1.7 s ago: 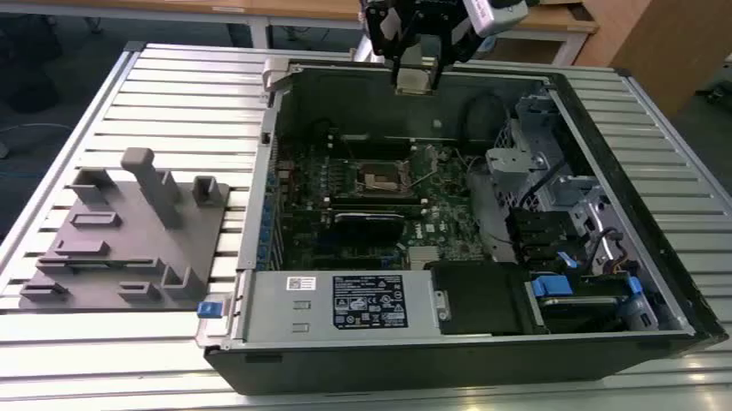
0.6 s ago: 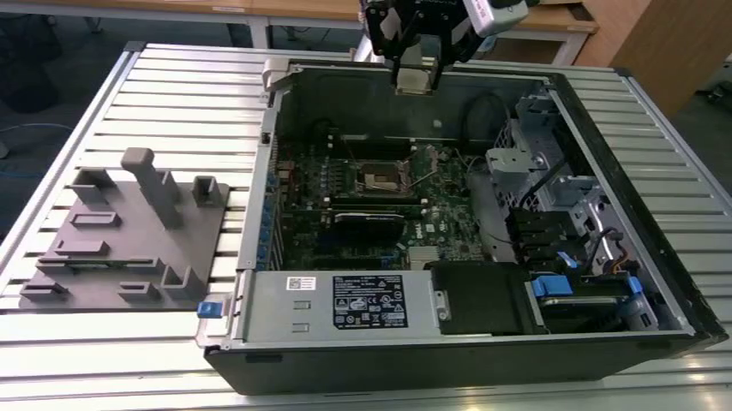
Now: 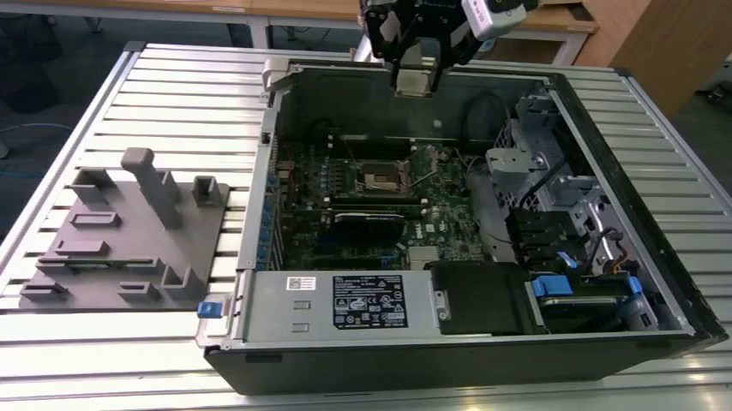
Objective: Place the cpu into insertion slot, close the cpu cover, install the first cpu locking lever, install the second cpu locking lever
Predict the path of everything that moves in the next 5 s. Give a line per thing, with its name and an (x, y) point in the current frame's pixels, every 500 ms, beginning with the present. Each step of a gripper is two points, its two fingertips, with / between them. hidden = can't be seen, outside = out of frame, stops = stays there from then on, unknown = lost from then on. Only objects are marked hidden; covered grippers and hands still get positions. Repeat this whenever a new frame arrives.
silver cpu chip: (413, 83) (412, 88) (411, 91) (411, 94) (408, 96) (406, 98) (404, 101) (403, 105) (397, 111) (393, 115) (391, 119)
gripper: (426, 100)/(393, 98) (425, 104)/(392, 102) (425, 106)/(392, 104) (424, 108)/(391, 107) (422, 111)/(389, 109) (420, 113)/(388, 111) (419, 116)/(387, 114) (417, 120)/(385, 118) (412, 124)/(380, 123) (408, 129)/(377, 128) (406, 133)/(375, 132)

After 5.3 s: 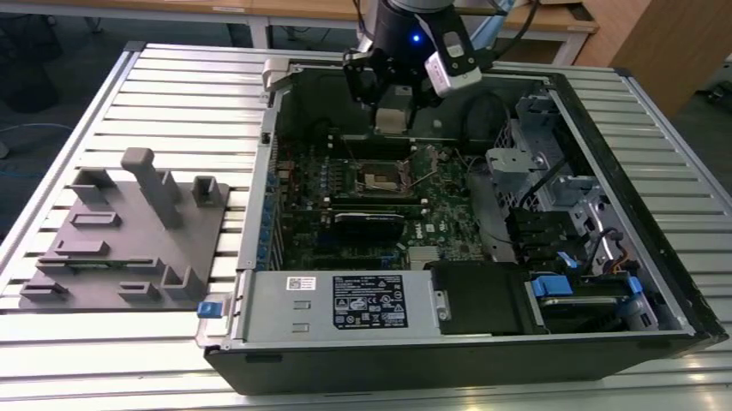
silver cpu chip: (390, 121) (389, 122) (388, 123) (387, 124) (385, 126) (385, 127) (384, 128) (384, 131) (383, 134) stops
gripper: (405, 134)/(374, 133) (403, 136)/(372, 134) (402, 137)/(371, 135) (401, 137)/(370, 136) (400, 138)/(369, 137) (399, 140)/(369, 138) (398, 141)/(368, 140) (398, 142)/(367, 141) (397, 143)/(367, 142) (396, 147)/(367, 146) (397, 149)/(367, 149)

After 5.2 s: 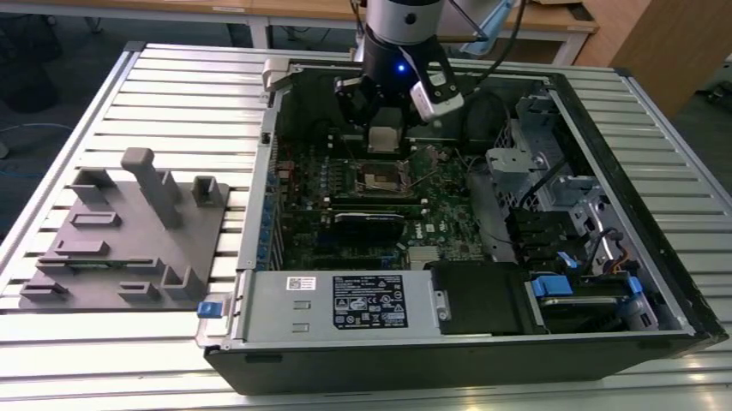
silver cpu chip: (383, 140) (383, 142) (383, 145) (382, 148) (382, 150) (381, 151) (381, 152) (381, 154) stops
gripper: (397, 150)/(368, 150) (398, 152)/(368, 152) (397, 155)/(368, 155) (396, 158)/(368, 158) (396, 159)/(367, 159) (395, 159)/(367, 160) (395, 163)/(367, 163) stops

